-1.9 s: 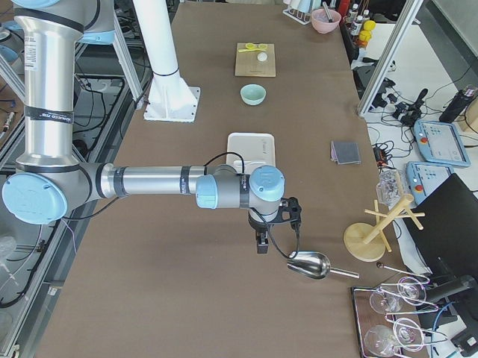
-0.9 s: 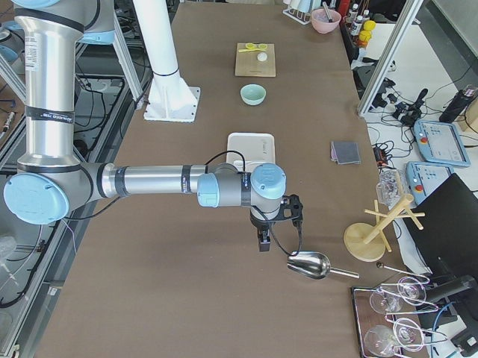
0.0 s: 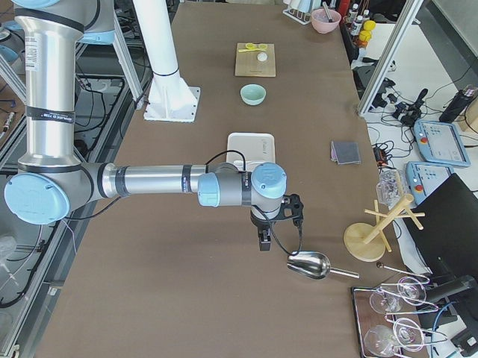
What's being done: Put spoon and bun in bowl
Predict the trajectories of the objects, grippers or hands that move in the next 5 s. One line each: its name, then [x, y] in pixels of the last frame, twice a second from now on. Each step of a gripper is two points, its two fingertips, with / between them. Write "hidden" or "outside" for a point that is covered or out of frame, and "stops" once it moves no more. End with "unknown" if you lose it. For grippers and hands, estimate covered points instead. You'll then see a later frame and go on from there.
robot's left gripper: outside outside outside outside outside outside outside outside [281, 5]/[275, 9] [278, 27]/[272, 31] [274, 38]/[268, 42]
robot's right gripper: [260, 219]/[263, 245] [260, 220]/[262, 245] [259, 219]/[261, 244] [258, 217]/[260, 243] [258, 217]/[260, 243] [258, 217]/[260, 243] [261, 207]/[265, 233] [276, 180]/[282, 203] [278, 158]/[289, 178] [274, 150]/[284, 168] [262, 151]/[270, 167]

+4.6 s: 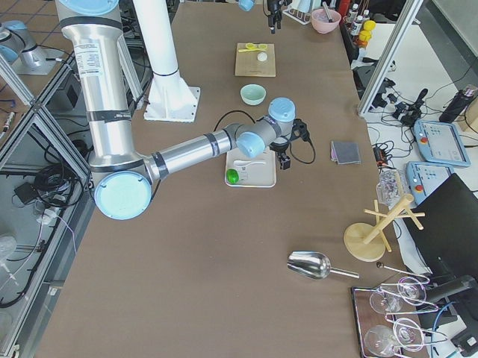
white spoon: [249, 163] [249, 163] [249, 163] [249, 162] [249, 161] [250, 157] [256, 138] [260, 122] [262, 110] [264, 98] [262, 91]
robot's left gripper: [277, 30]/[271, 34] [274, 39]/[268, 43] [274, 39]/[269, 43] [275, 40]/[269, 44] [275, 40]/[269, 44] [275, 40]/[270, 44] [274, 44]/[269, 49] [268, 51]/[262, 56] [262, 52]/[256, 57] [260, 55]/[256, 58] [261, 57]/[260, 58]
robot's right gripper: [272, 150]/[282, 167] [261, 150]/[269, 166] [257, 152]/[263, 167] [257, 158]/[260, 168] [257, 161]/[258, 165] [258, 158]/[259, 161] [265, 142]/[266, 145] [270, 116]/[270, 119] [271, 101]/[272, 104] [273, 97]/[273, 100] [273, 90]/[274, 93]

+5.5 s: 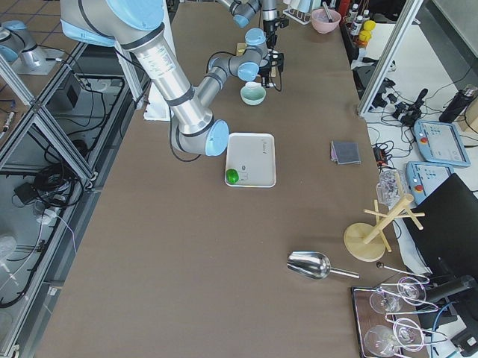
white spoon: [259, 85] [254, 86] [258, 92] [260, 95] [260, 95] hidden hidden hidden [260, 95] stops
white bun: hidden [276, 54] [277, 54] hidden hidden hidden hidden hidden [250, 94] stops
robot's left gripper: [269, 56]/[268, 57] [272, 54]/[271, 54] [272, 54]/[272, 54] [274, 57]/[274, 57] [264, 74]/[263, 75] [250, 85]/[249, 85] [248, 85]/[246, 87] [252, 80]/[249, 83] [269, 61]/[263, 65] [281, 27]/[273, 33] [277, 4]/[272, 11]
robot's right gripper: [269, 85]/[269, 87] [262, 84]/[262, 87] [262, 87]/[262, 90] [264, 80]/[263, 94] [270, 95]/[271, 110] [272, 112]/[274, 128] [272, 117]/[274, 133] [274, 124]/[276, 141] [278, 159]/[283, 178] [275, 198]/[286, 218] [270, 222]/[280, 243]

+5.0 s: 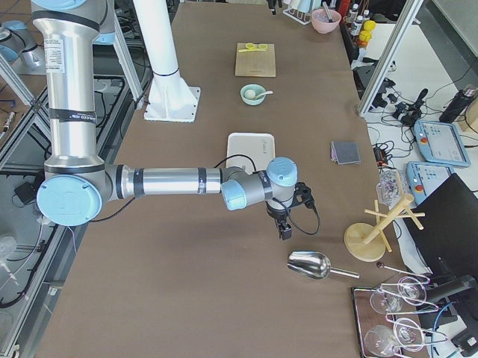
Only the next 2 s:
robot's left gripper: [277, 4]/[272, 11] outside/[272, 5] outside/[272, 2] outside outside
robot's right gripper: [270, 221]/[280, 243] [271, 230]/[279, 253] [264, 218]/[268, 242] [260, 215]/[264, 239] [260, 216]/[263, 240]

